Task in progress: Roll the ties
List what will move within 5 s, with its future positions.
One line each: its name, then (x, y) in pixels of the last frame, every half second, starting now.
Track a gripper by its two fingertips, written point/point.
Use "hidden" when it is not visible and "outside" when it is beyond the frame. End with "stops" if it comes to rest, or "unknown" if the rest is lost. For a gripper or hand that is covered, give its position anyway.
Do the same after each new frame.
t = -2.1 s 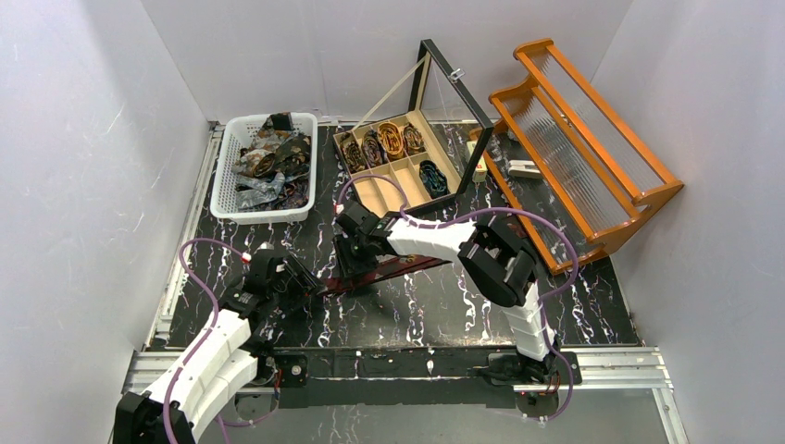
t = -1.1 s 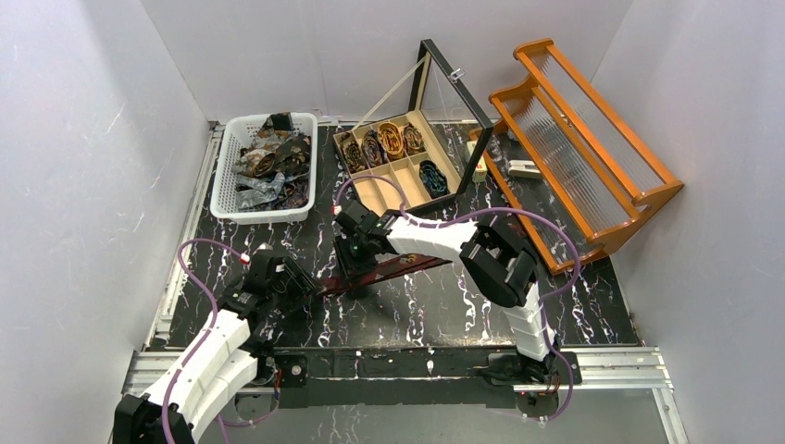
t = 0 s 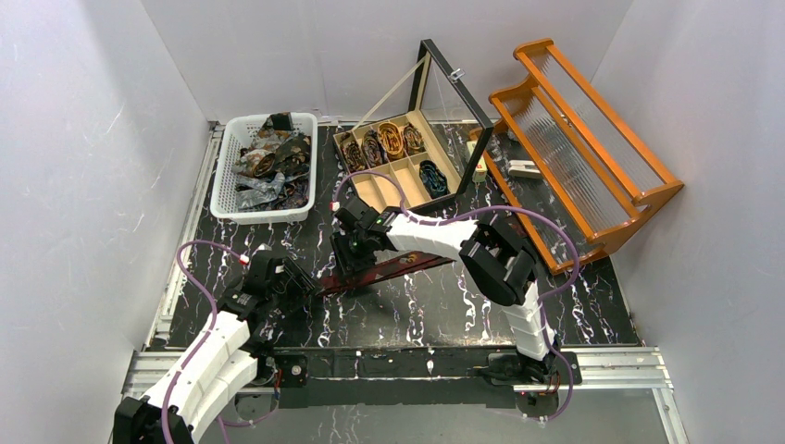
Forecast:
robot's left gripper: (309, 299)/(321, 286) (310, 299)/(321, 286) (310, 295)/(323, 281) (315, 291)/(324, 282) (317, 290)/(326, 282) (320, 289)/(326, 284) (322, 287)/(323, 286) (313, 279)/(314, 278) (306, 279)/(308, 278) stops
robot's right gripper: (339, 278)/(351, 275) (342, 276)/(353, 273) (347, 278)/(355, 277) (347, 279)/(354, 277) (347, 279)/(354, 278) (347, 279)/(354, 278) (345, 279)/(353, 278) (342, 275)/(350, 273) (333, 272)/(338, 271) (327, 286)/(331, 286) (350, 275)/(357, 274)

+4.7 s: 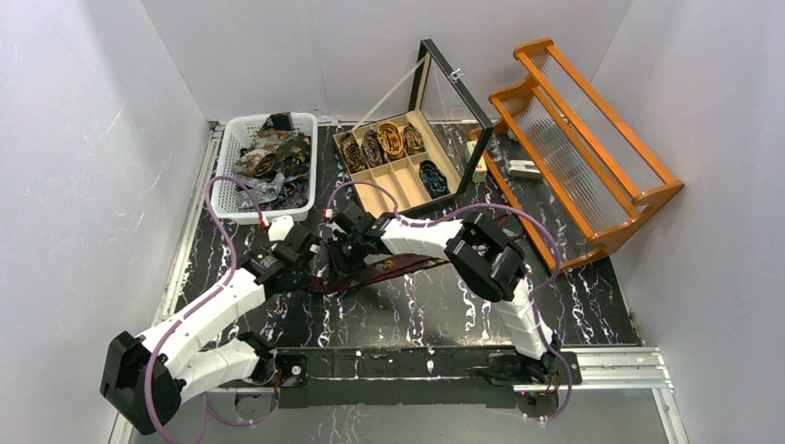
robot's left gripper: (303, 279)/(304, 279) (307, 278)/(309, 277) (323, 276)/(325, 276) (338, 274)/(351, 274) (347, 262)/(372, 256) (293, 289)/(319, 268) (284, 304)/(307, 277) stops
robot's right gripper: (330, 285)/(335, 284) (365, 256)/(372, 256) (383, 248)/(392, 250) (383, 247)/(393, 250) (377, 245)/(395, 247) (346, 268)/(354, 243) (326, 294)/(320, 262) (332, 303)/(325, 272) (326, 297)/(323, 276) (329, 309)/(326, 286) (338, 309)/(332, 286)

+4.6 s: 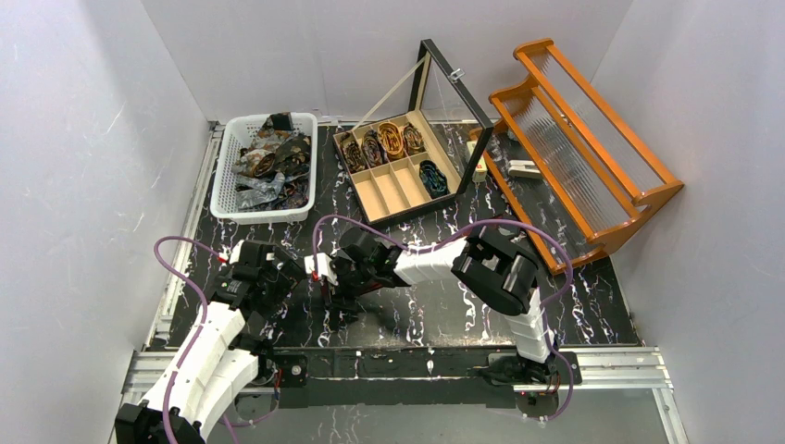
robot's left gripper: (286, 302)/(306, 274) (287, 302)/(308, 274) (287, 302)/(308, 274) (289, 298)/(309, 270) (296, 299)/(316, 272) (302, 301)/(320, 275) (304, 299)/(321, 275) (306, 301)/(322, 277) (308, 299)/(323, 277) (314, 298)/(326, 281) (321, 295)/(330, 284)
robot's right gripper: (329, 312)/(325, 283) (338, 306)/(333, 287) (331, 301)/(330, 285) (337, 301)/(341, 267) (349, 265)/(372, 255) (345, 282)/(362, 282) (347, 285)/(359, 285) stops

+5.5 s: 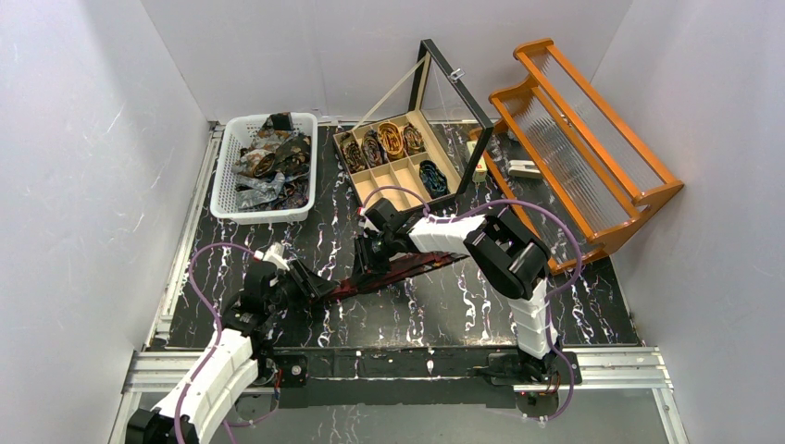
robot's left gripper: (326, 293)/(335, 285) (329, 294)/(337, 287) (331, 294)/(337, 289) (331, 290)/(333, 288) (327, 292)/(329, 290) (324, 283)/(326, 281) (321, 286)/(324, 285) (318, 285)/(322, 284) (327, 284)/(331, 283) (348, 284)/(353, 285) (361, 282)/(382, 281)
robot's right gripper: (351, 285)/(358, 285) (351, 285)/(357, 286) (351, 285)/(357, 285) (348, 283)/(357, 283) (361, 273)/(369, 272) (362, 280)/(370, 279) (362, 277)/(371, 276) (364, 259)/(378, 258) (397, 251)/(414, 253) (404, 246)/(420, 250) (403, 248)/(422, 253)

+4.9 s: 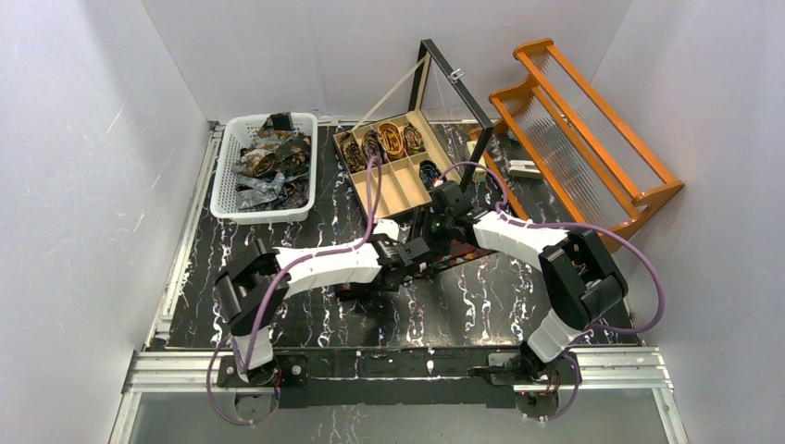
robot's left gripper: (361, 282)/(381, 282) (333, 277)/(362, 267) (303, 294)/(330, 272) (300, 300)/(324, 275) (301, 300)/(325, 275) (306, 306)/(330, 282) (308, 306)/(331, 283) stops
robot's right gripper: (404, 248)/(422, 253) (385, 242)/(402, 234) (353, 291)/(355, 257) (348, 298)/(345, 265) (347, 303)/(345, 273) (351, 303)/(346, 275) (356, 296)/(352, 280) (345, 299)/(343, 282) (356, 301)/(359, 267) (360, 265)/(375, 262) (353, 280)/(368, 281)

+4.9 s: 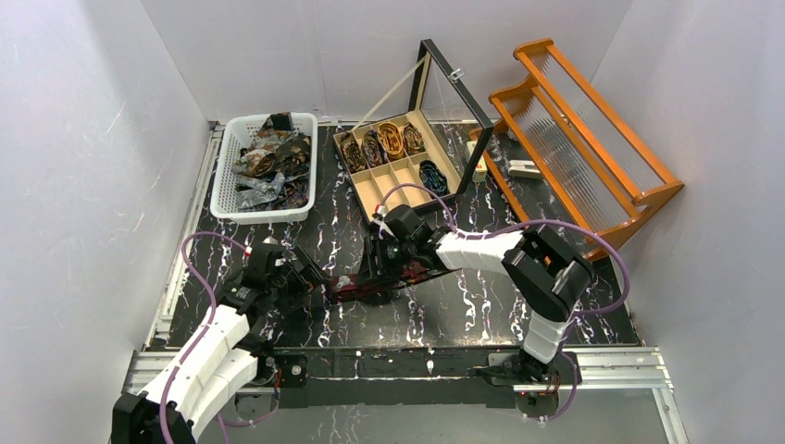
robot's left gripper: (310, 301)/(332, 277) (312, 300)/(332, 277) (321, 300)/(337, 283) (330, 296)/(342, 285) (334, 297)/(341, 291) (333, 296)/(342, 288) (329, 298)/(341, 287) (334, 295)/(344, 286) (339, 295)/(347, 288) stops
robot's right gripper: (355, 282)/(369, 283) (356, 283)/(366, 284) (361, 285)/(370, 284) (361, 285)/(369, 284) (354, 285)/(370, 284) (361, 285)/(366, 285) (361, 286)/(366, 285) (361, 285)/(367, 285) (361, 285)/(367, 285) (358, 279)/(373, 276) (369, 276)/(385, 270)

